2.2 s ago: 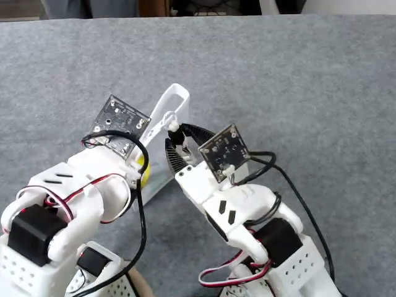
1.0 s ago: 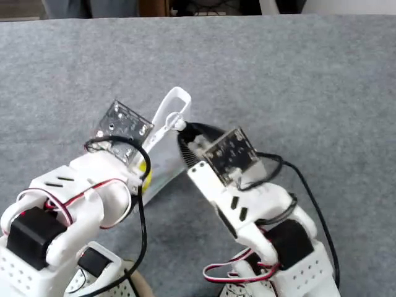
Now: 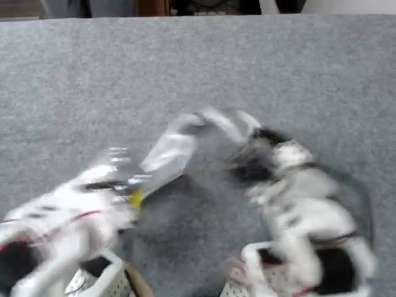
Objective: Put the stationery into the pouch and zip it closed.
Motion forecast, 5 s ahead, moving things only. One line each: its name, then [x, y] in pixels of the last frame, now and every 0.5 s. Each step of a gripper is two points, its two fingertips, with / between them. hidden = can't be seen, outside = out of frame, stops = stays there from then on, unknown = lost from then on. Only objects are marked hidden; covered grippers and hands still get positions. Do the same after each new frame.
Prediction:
translucent white zipper pouch: [166, 161] [170, 185] [175, 209] [181, 213] [186, 217] [186, 217] [185, 217] [184, 215] [183, 214] [181, 214] [179, 216]
left gripper: [148, 182]/[152, 187] [156, 199]/[159, 206] [165, 216]/[166, 225] [178, 224]/[178, 233] [189, 231]/[187, 240] [189, 231]/[187, 241] [187, 229]/[185, 239] [184, 225]/[181, 236] [183, 224]/[180, 235] [182, 223]/[179, 234] [181, 221]/[178, 232]
right gripper: [250, 135]/[258, 129] [256, 125]/[273, 117] [262, 114]/[288, 106] [232, 135]/[257, 129] [210, 161]/[232, 156] [208, 185]/[227, 181] [208, 200]/[224, 194] [210, 204]/[223, 198] [223, 193]/[237, 189] [219, 199]/[231, 194] [210, 210]/[220, 203]

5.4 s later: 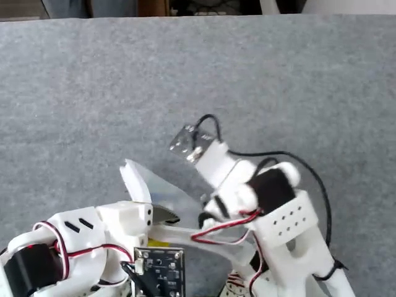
translucent white zipper pouch: [177, 217] [177, 209] [173, 181] [165, 140] [176, 148] [152, 198] [124, 169] [122, 156] [134, 142] [144, 133] [148, 137]
left gripper: [180, 220]/[177, 231] [175, 210]/[173, 220] [170, 182]/[170, 191] [165, 143]/[167, 150] [170, 156]/[171, 164] [162, 226]/[167, 230] [143, 177]/[147, 183] [143, 153]/[147, 158] [143, 137]/[147, 142] [147, 131]/[151, 136] [152, 135]/[156, 140]
right gripper: [202, 218]/[212, 211] [220, 205]/[229, 199] [246, 186]/[258, 183] [280, 165]/[296, 165] [286, 161]/[303, 161] [282, 163]/[298, 160] [256, 180]/[271, 172] [228, 182]/[246, 172] [202, 154]/[224, 149] [203, 147]/[224, 142] [197, 143]/[214, 136]

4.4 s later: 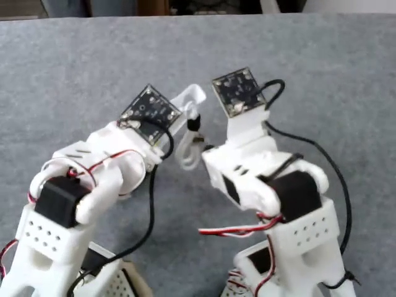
translucent white zipper pouch: [144, 132] [148, 136] [152, 141] [154, 140] [167, 143] [181, 147] [183, 143] [182, 137] [191, 144] [202, 155] [211, 164]
left gripper: [146, 130]/[150, 135] [151, 134]/[155, 139] [156, 138]/[160, 143] [156, 137]/[160, 142] [164, 142]/[169, 147] [172, 146]/[177, 151] [168, 139]/[186, 150] [162, 130]/[194, 147] [142, 147]/[172, 160] [119, 169]/[143, 178] [100, 189]/[119, 192]
right gripper: [205, 148]/[226, 143] [198, 144]/[216, 137] [191, 140]/[206, 131] [210, 126]/[218, 122] [248, 127]/[256, 122] [285, 127]/[294, 122] [293, 129]/[308, 126] [294, 132]/[316, 131] [285, 152]/[307, 151] [274, 176]/[293, 175] [265, 197]/[282, 195]

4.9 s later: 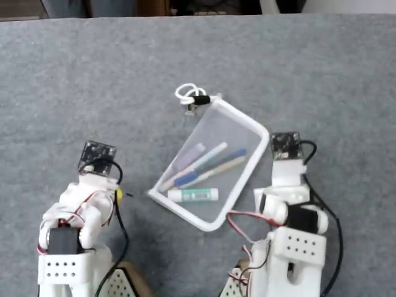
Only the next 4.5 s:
left gripper: [101, 187]/[120, 191] [97, 193]/[116, 196] [95, 198]/[112, 200] stops
right gripper: [265, 196]/[282, 194] [268, 202]/[282, 201] [271, 207]/[282, 207] [274, 208]/[284, 208] stops

